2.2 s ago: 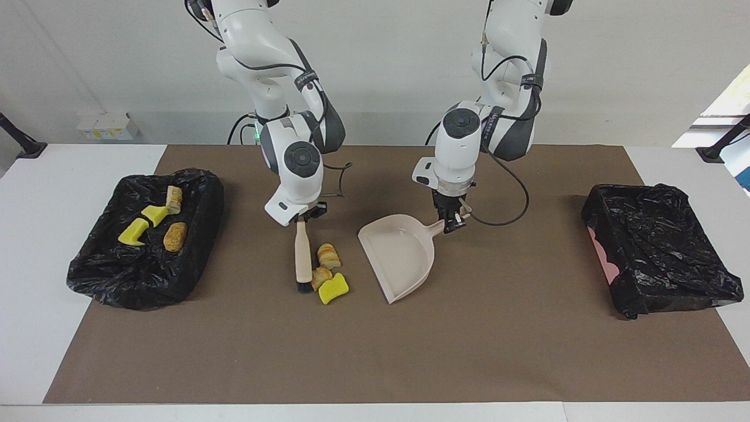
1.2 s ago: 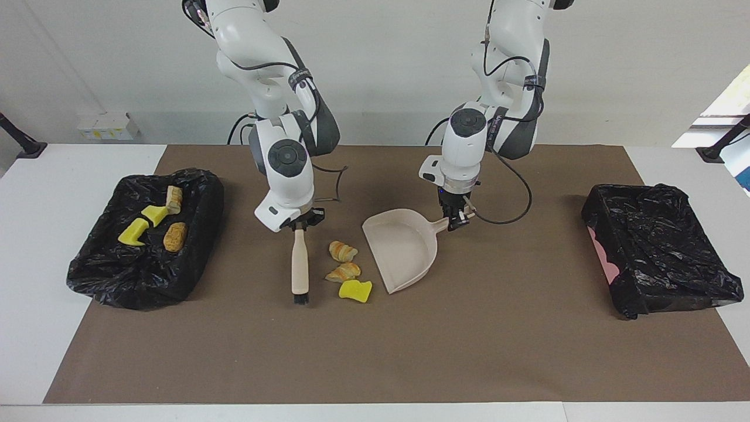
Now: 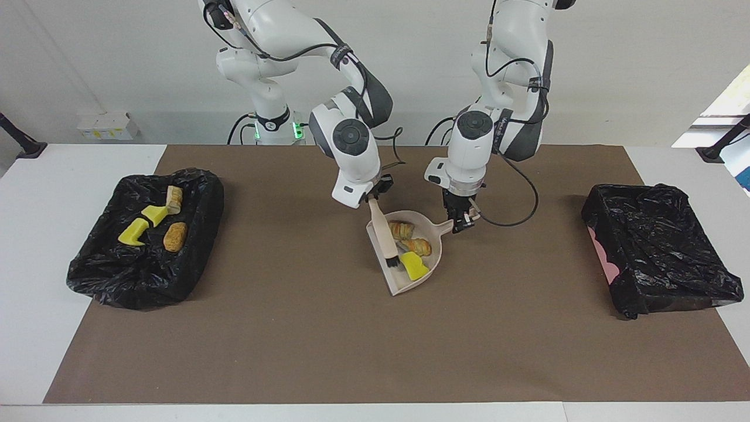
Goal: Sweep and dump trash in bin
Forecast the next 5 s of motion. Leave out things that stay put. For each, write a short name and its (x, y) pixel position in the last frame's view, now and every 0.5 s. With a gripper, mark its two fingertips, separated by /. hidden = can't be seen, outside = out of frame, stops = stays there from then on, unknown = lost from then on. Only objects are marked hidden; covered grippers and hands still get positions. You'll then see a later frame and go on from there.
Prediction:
beige hand brush: (383, 231) (360, 223) (380, 201) (399, 185) (399, 188) (397, 181) stops
beige dustpan: (408, 249) (419, 253) (470, 266) (579, 272) (690, 252) (699, 225) (697, 209) (693, 194) (698, 180) (697, 180) (649, 203)
small croissant: (400, 230) (409, 234) (453, 245) (548, 255) (648, 245) (662, 217) (654, 202) (633, 202) (629, 210) (630, 209) hidden
small croissant: (417, 246) (429, 251) (479, 261) (579, 265) (683, 246) (696, 217) (687, 201) (662, 198) (647, 205) (643, 217) hidden
yellow sponge piece: (414, 265) (425, 271) (480, 282) (596, 288) (714, 266) (722, 236) (708, 222) (683, 218) (665, 224) (669, 231) (669, 232)
robot's left gripper: (451, 224)/(455, 232) (456, 226)/(461, 234) (508, 232)/(516, 240) (608, 232)/(621, 239) (700, 204)/(716, 207) (726, 176)/(741, 180) (736, 159)/outside (735, 143)/(749, 149) (741, 126)/outside (744, 122)/outside (686, 150)/(700, 156)
robot's right gripper: (366, 200)/(374, 198) (340, 191)/(348, 189) (368, 172)/(376, 171) (390, 155)/(398, 155) (393, 161)/(400, 161) (389, 159)/(411, 159) (366, 166)/(397, 169) (329, 185)/(363, 182) (264, 198)/(302, 194) (229, 196)/(268, 195) (197, 182)/(238, 185)

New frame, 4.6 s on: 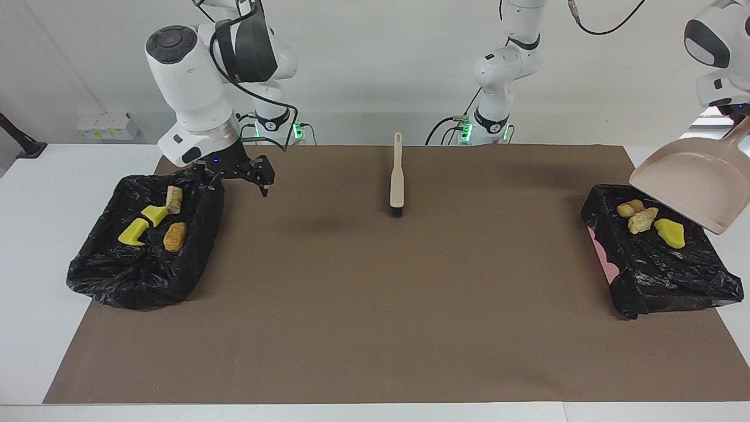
beige dustpan: (697, 179) (640, 207) (577, 233) (517, 246) (458, 264) (414, 287) (406, 297) stops
robot's left gripper: (739, 125)/outside (676, 155)/(689, 160) (591, 177)/(605, 181) (519, 190)/(532, 193) (448, 208)/(460, 209) (407, 237)/(418, 237) (398, 248)/(409, 248) (396, 248)/(411, 249) (395, 247)/(428, 248) (449, 233)/(485, 235) (515, 180)/(555, 185)
robot's right gripper: (223, 195)/(263, 194) (196, 182)/(237, 184) (186, 176)/(226, 180) (179, 166)/(219, 170) (180, 158)/(221, 162) (180, 150)/(221, 154) stops

